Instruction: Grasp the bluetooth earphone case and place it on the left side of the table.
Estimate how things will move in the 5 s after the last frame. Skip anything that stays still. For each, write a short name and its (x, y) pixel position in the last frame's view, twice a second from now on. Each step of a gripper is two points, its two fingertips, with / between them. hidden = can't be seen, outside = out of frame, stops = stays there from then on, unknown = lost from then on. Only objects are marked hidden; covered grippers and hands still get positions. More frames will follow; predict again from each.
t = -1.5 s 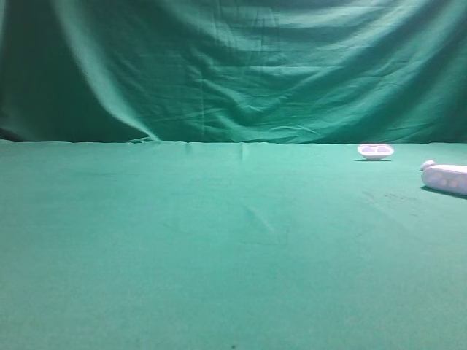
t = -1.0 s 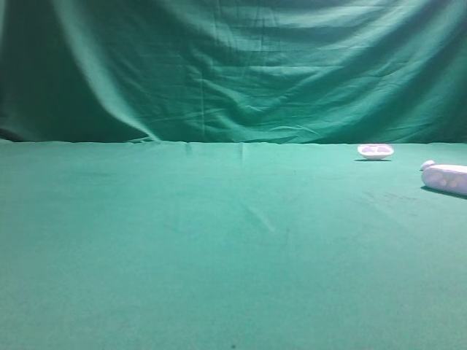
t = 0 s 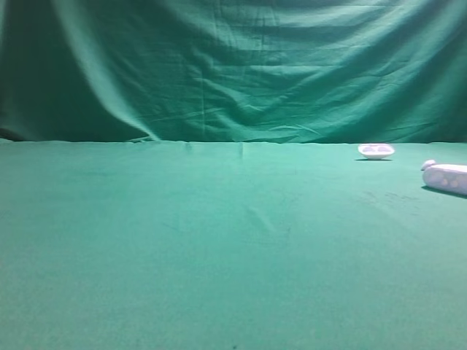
white earphone case: (449, 179) (449, 179) (449, 179) (449, 179) (449, 179) (449, 179) (447, 179) (345, 78) (133, 82) (46, 166) (36, 172)
black robot gripper: outside outside outside outside (439, 177)/(466, 169) (432, 191)/(466, 182) (439, 191)/(463, 184) (330, 88)/(367, 79) (114, 88)/(154, 88) (28, 177)/(74, 171) (0, 154)/(88, 149)

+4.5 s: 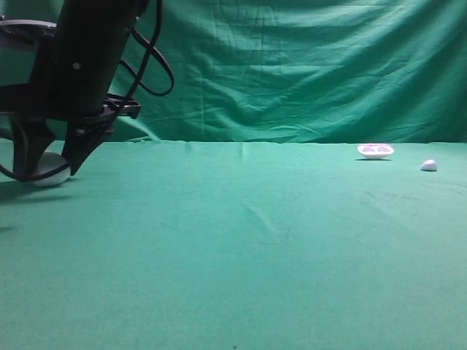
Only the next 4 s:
black robot gripper: (24, 180)/(71, 174) (0, 154)/(88, 149) outside outside outside outside outside outside outside

